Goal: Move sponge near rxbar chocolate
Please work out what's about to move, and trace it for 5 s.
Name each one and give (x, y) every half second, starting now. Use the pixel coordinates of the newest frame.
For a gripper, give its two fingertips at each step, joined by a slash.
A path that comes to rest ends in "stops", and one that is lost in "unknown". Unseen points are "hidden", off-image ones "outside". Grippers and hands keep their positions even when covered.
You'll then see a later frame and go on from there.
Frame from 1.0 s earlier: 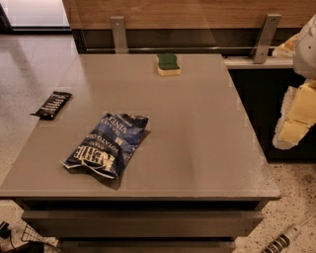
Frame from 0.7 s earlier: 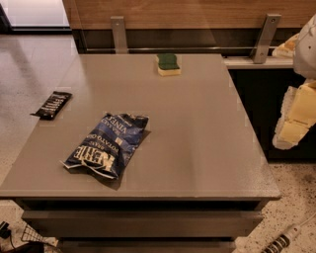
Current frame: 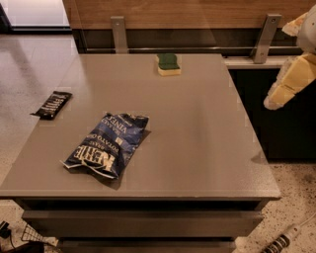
green and yellow sponge: (168, 65) (168, 65) (168, 65) (168, 65) (168, 65) (168, 65) (168, 65) (168, 65) (168, 65) (162, 65) (162, 63)
robot gripper: (268, 105)/(283, 30) (254, 85)/(283, 20) (235, 74)/(272, 20) (218, 69)/(258, 23) (211, 67)/(248, 26) (198, 68)/(231, 31) (183, 72)/(214, 41) (168, 77)/(196, 51) (157, 79)/(178, 59) (156, 73)/(167, 62) (156, 71)/(166, 61)

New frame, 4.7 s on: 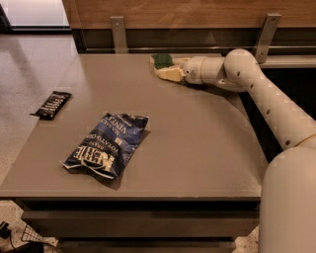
green and yellow sponge: (162, 64) (161, 63) (158, 60) (152, 55) (143, 50) (130, 52) (114, 66) (94, 82) (83, 88) (79, 91) (75, 93)
robot gripper: (156, 72)/(166, 62) (155, 71)/(165, 61) (152, 68)/(162, 57) (148, 64)/(158, 52) (139, 60)/(149, 47) (127, 63)/(136, 48) (113, 77)/(120, 60) (93, 93)/(100, 76) (83, 100)/(90, 82) (79, 103)/(85, 85) (76, 105)/(82, 87)

